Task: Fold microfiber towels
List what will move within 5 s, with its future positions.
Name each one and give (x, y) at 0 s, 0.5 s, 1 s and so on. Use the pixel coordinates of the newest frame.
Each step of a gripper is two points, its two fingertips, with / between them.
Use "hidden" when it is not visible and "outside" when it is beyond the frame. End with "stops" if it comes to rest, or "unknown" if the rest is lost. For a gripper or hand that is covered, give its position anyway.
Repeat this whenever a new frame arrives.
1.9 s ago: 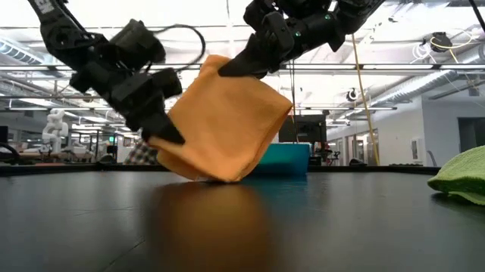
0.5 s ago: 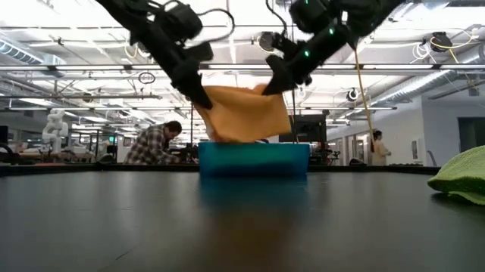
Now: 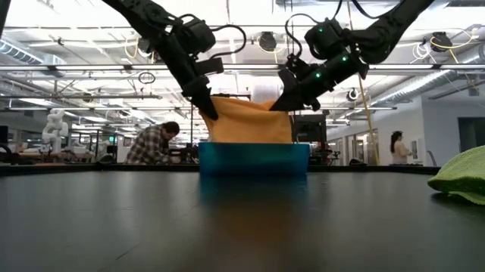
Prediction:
orange microfiber towel: (248, 126) (246, 129) (247, 131) (248, 135) (239, 136) (236, 138) (236, 142) stops
left gripper: (217, 119)/(214, 117) (213, 123)/(212, 121) (215, 128)/(214, 126) (220, 137)/(217, 134) (209, 142)/(208, 139) (217, 137)/(215, 133) (219, 116)/(217, 112) (217, 73)/(216, 68) (208, 50)/(208, 44) (198, 41)/(196, 33) (191, 34)/(187, 24)
right gripper: (269, 110)/(272, 109) (268, 113)/(271, 111) (271, 116)/(274, 114) (274, 125)/(277, 123) (280, 142)/(280, 136) (274, 141)/(280, 136) (274, 125)/(279, 121) (304, 105)/(312, 93) (391, 118)/(378, 98) (468, 155)/(450, 143) (483, 164)/(472, 156)

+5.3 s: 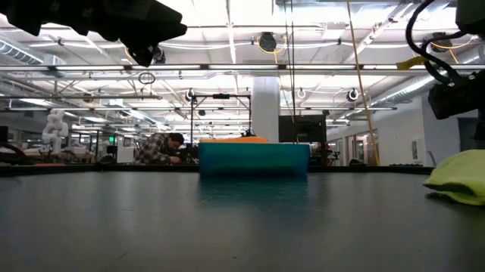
green microfiber towel: (468, 178) (413, 160) (286, 122) (300, 119) (313, 116) (308, 117) (309, 118) (277, 130) (249, 142) (236, 153) (237, 153)
left gripper: (186, 31)/(182, 18) (201, 23)/(199, 11) (229, 17)/(227, 2) (245, 71)/(241, 69) (261, 124)/(254, 135) (264, 156)/(256, 159) (251, 164)/(247, 166) (214, 101)/(213, 110) (183, 55)/(184, 69) (178, 70)/(176, 83) (180, 71)/(177, 85)
right gripper: (483, 165)/(477, 159) (389, 114)/(383, 110) (303, 11)/(306, 8) outside outside outside outside outside (368, 85)/(372, 79) (342, 132)/(344, 114) (324, 159)/(322, 148)

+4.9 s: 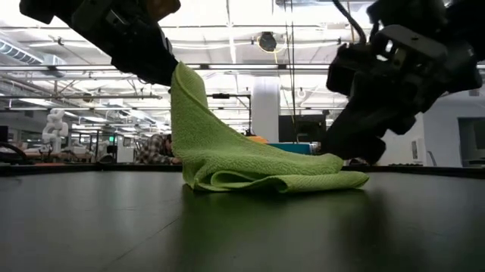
green microfiber towel: (236, 153) (239, 153) (240, 123) (242, 74) (238, 57) (233, 49) (211, 20) (220, 98) (217, 154) (170, 166) (150, 170)
left gripper: (180, 71)/(177, 85) (181, 72)/(178, 86) outside outside outside outside outside (111, 73)/(114, 70) (123, 102)/(126, 98) (122, 118)/(125, 115) (123, 124)/(127, 121)
right gripper: (324, 159)/(321, 148) (325, 155)/(326, 150) outside outside outside outside outside (359, 79)/(365, 80) (341, 100)/(346, 102) (321, 83)/(327, 77) (250, 83)/(254, 69)

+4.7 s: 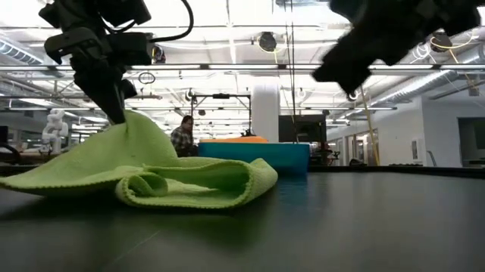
green microfiber towel: (152, 171) (150, 170) (150, 169) (150, 168) (148, 168) (168, 169) (189, 169) (200, 168) (196, 164) (198, 169) (213, 169)
left gripper: (121, 125)/(125, 122) (124, 123)/(128, 120) (127, 121)/(131, 118) (129, 120)/(134, 117) (128, 121)/(132, 118) (127, 119)/(131, 116) (126, 117)/(131, 114) (123, 110)/(127, 107) (115, 96)/(120, 93) (111, 115)/(116, 112) (107, 126)/(112, 122)
right gripper: (313, 76)/(320, 66) (219, 94)/(222, 84) (186, 139)/(188, 150) (208, 186)/(215, 191) (245, 164)/(251, 168) (275, 145)/(283, 152) (306, 126)/(314, 135) (304, 125)/(313, 132) (254, 151)/(261, 150) (239, 160)/(245, 159) (241, 142)/(246, 141)

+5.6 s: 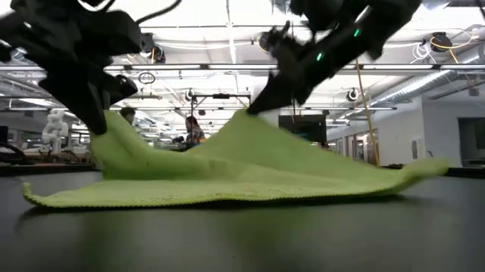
green microfiber towel: (233, 168) (246, 154) (254, 143) (254, 139) (252, 140) (256, 145) (257, 148) (257, 150) (259, 154) (261, 159) (264, 166)
left gripper: (101, 134)/(106, 131) (138, 114)/(143, 111) (160, 102)/(164, 99) (158, 96)/(162, 92) (155, 85)/(160, 81) (163, 103)/(167, 100) (170, 117)/(175, 114) (166, 118)/(170, 115) (164, 120)/(170, 115) (147, 150)/(153, 146) (141, 153)/(149, 150)
right gripper: (247, 112)/(251, 113) (274, 83)/(277, 84) (298, 64)/(301, 66) (319, 70)/(322, 71) (339, 90)/(342, 92) (338, 97)/(341, 99) (331, 102)/(334, 103) (336, 112)/(339, 114) (354, 115)/(357, 118) (373, 130)/(377, 133) (390, 147)/(387, 147)

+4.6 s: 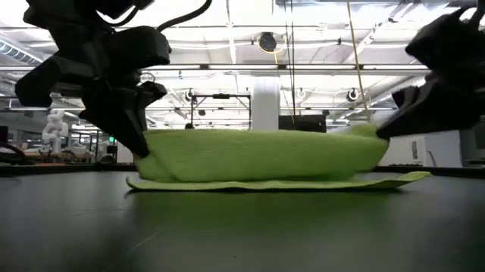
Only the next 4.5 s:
green microfiber towel: (261, 160) (265, 168) (268, 175) stops
left gripper: (143, 157)/(149, 153) (140, 151)/(149, 149) (137, 146)/(150, 145) (175, 126)/(183, 124) (232, 114)/(236, 110) (253, 119)/(257, 110) (253, 125)/(258, 112) (254, 122)/(259, 108) (255, 118)/(260, 104) (255, 118)/(260, 103)
right gripper: (377, 134)/(380, 137) (393, 150)/(389, 149) (409, 166)/(397, 161) (379, 130)/(376, 125) (346, 122)/(347, 117) (322, 137)/(322, 130) (298, 138)/(300, 129) (299, 134)/(300, 125) (299, 131)/(301, 122) (299, 131)/(302, 121)

